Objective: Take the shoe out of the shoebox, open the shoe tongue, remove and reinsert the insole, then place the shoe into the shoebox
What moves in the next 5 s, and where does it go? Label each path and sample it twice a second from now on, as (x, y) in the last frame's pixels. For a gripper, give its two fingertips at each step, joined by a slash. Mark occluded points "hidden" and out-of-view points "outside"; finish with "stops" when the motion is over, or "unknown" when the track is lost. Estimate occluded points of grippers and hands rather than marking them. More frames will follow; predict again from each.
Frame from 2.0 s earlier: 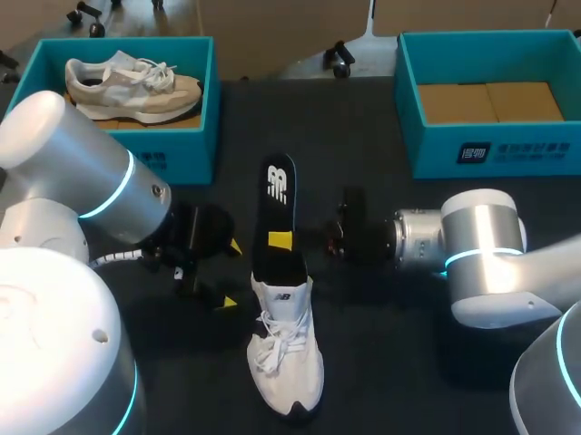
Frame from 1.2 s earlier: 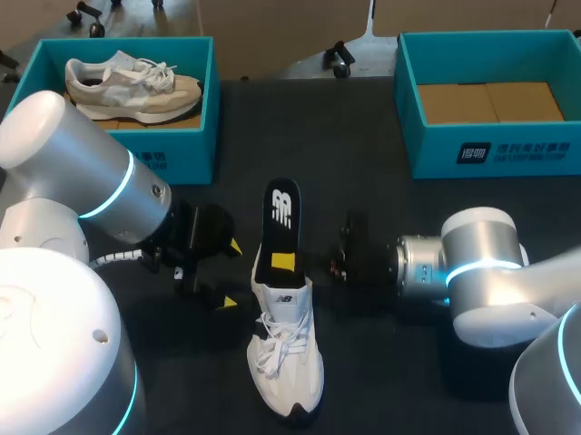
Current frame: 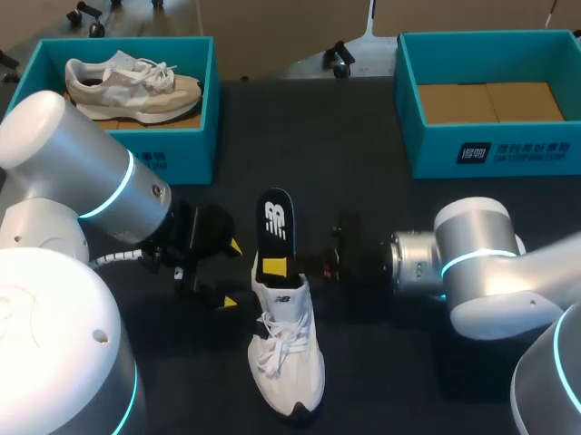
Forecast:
black insole with white logo: (278, 273) (279, 273) (282, 286) (283, 295) (281, 298) (280, 300) (281, 301) (283, 317) stops
robot's right gripper: (263, 267)/(264, 262) (265, 249)/(266, 244) (269, 248)/(269, 247) (271, 272)/(272, 272) (264, 274)/(265, 270) (262, 257)/(264, 253) (268, 250)/(268, 250) (270, 270)/(270, 270) (263, 271)/(266, 269) (263, 256)/(265, 254) (267, 259)/(268, 259)

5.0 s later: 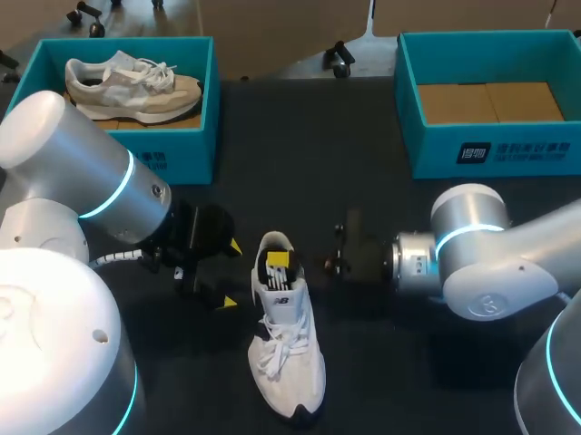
robot's left gripper: (236, 258)/(232, 303) (236, 258)/(232, 303) (236, 258)/(232, 303) (236, 258)/(232, 303) (236, 258)/(232, 303) (236, 258)/(232, 303) (236, 258)/(232, 303) (236, 258)/(232, 303) (236, 258)/(232, 303) (236, 258)/(232, 303) (227, 246)/(220, 290)
robot's right gripper: (267, 259)/(268, 259) (263, 271)/(264, 271) (259, 259)/(263, 255) (264, 256)/(264, 256) (263, 265)/(266, 262) (264, 253)/(269, 249) (276, 244)/(280, 242) (296, 223)/(297, 224) (298, 208)/(302, 214) (302, 193)/(311, 201) (312, 186)/(320, 190)

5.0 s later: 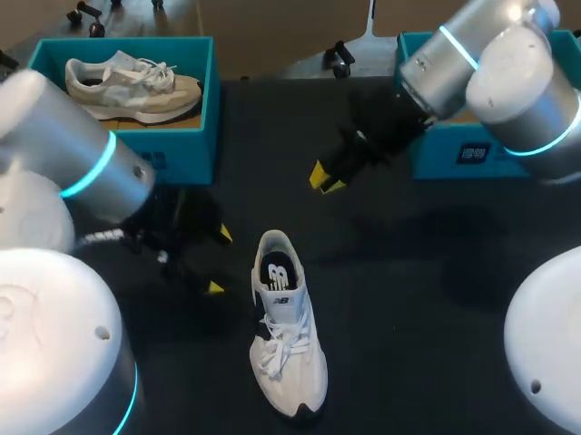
robot's left gripper: (227, 246)/(220, 290) (165, 200)/(154, 243) (122, 155)/(103, 197) (112, 152)/(82, 192) (89, 111)/(54, 145) (90, 109)/(52, 139) (98, 111)/(60, 141) stops
robot's right gripper: (312, 186)/(320, 190) (322, 178)/(322, 178) (324, 173)/(324, 173) (312, 177)/(312, 177) (285, 206)/(285, 206) (277, 210)/(277, 210) (289, 252)/(289, 252) (289, 258)/(289, 258) (276, 267)/(276, 267) (281, 269)/(281, 269) (280, 278)/(280, 278)

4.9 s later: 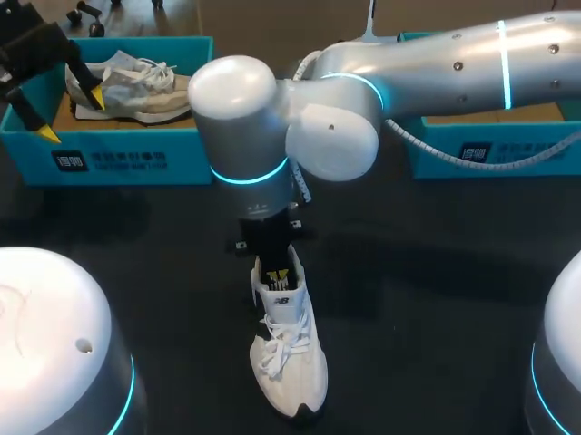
robot's right gripper: (278, 277)/(278, 277) (291, 276)/(291, 276) (293, 285)/(293, 285) (283, 276)/(283, 276) (282, 289)/(282, 289) (281, 285)/(281, 285) (280, 291)/(290, 289) (269, 300)/(305, 296) (253, 305)/(305, 298) (252, 310)/(305, 305) (254, 319)/(309, 313)

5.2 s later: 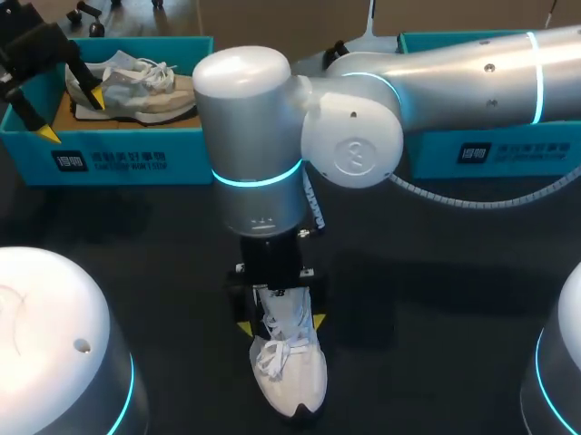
robot's right gripper: (255, 332)/(311, 326) (248, 357)/(308, 350) (268, 337)/(290, 334) (272, 310)/(290, 309) (280, 306)/(295, 306) (275, 296)/(290, 295) (268, 272)/(290, 265) (268, 265)/(306, 234) (274, 264)/(289, 223) (279, 254)/(270, 212) (276, 255)/(267, 216)

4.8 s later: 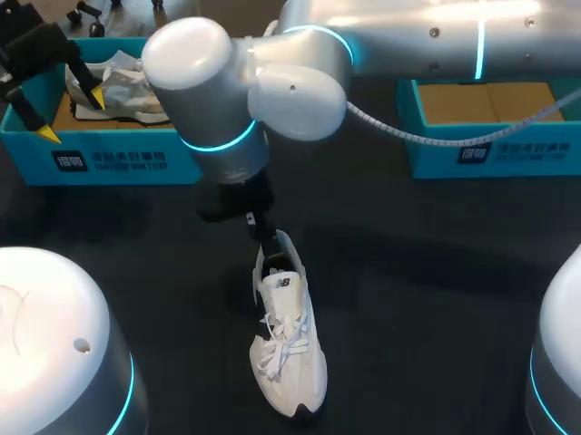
white sneaker: (288, 330) (288, 330) (287, 329) (291, 318) (306, 277) (323, 241) (343, 209) (383, 155) (407, 130) (434, 107) (470, 77)
black insole with white logo: (286, 329) (286, 329) (286, 328) (290, 317) (305, 278) (321, 242) (341, 211) (381, 158) (406, 133) hidden hidden
robot's right gripper: (277, 253)/(267, 214) (280, 261)/(271, 222) (282, 261)/(274, 227) (276, 248)/(275, 242) (288, 216)/(287, 210) (302, 165)/(300, 159) (312, 146)/(310, 140) (350, 85)/(347, 80) (364, 73)/(361, 68) (416, 31)/(413, 26) (448, 3)/outside

